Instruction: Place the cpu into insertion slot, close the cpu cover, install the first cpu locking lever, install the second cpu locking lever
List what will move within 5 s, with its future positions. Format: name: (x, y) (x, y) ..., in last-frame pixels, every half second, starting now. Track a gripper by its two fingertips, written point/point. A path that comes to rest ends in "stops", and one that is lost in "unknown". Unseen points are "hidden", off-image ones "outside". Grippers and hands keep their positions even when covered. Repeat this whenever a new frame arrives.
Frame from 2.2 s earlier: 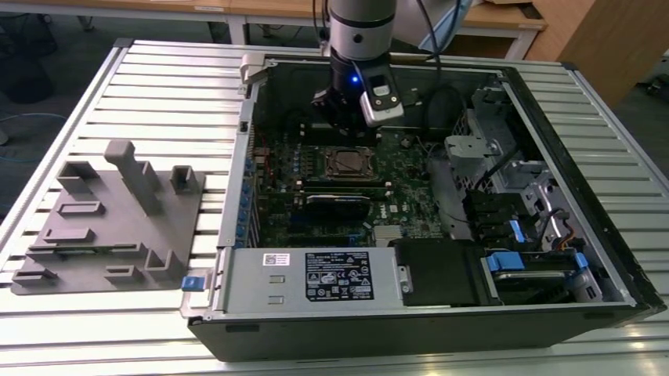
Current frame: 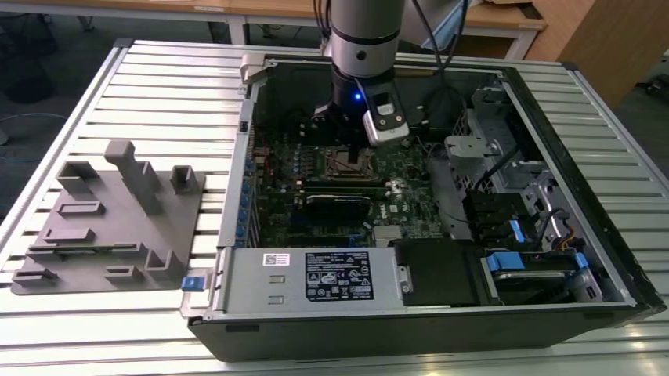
gripper: (355, 166)/(355, 166) (355, 168)/(355, 168) (355, 170)/(354, 170) (352, 172)/(352, 172) (349, 175)/(349, 175) (347, 178)/(346, 178) (344, 181)/(344, 181) (340, 182)/(340, 182) (337, 182)/(337, 182) stops

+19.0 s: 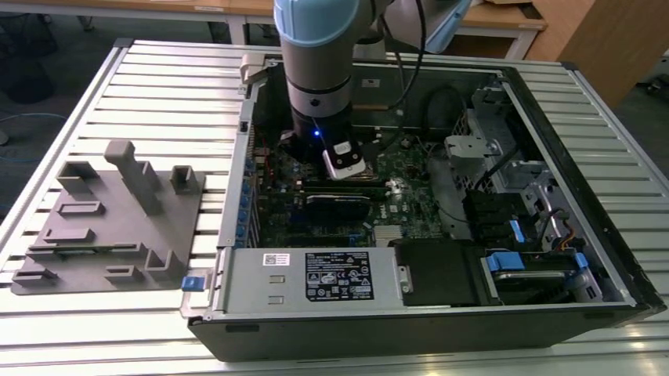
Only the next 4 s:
gripper: (326, 180)/(326, 180) (326, 176)/(326, 176) (328, 174)/(328, 174) (334, 175)/(334, 175) (340, 176)/(340, 176) (345, 176)/(344, 176) (346, 172)/(346, 172) (349, 166)/(349, 166) (352, 165)/(352, 165)

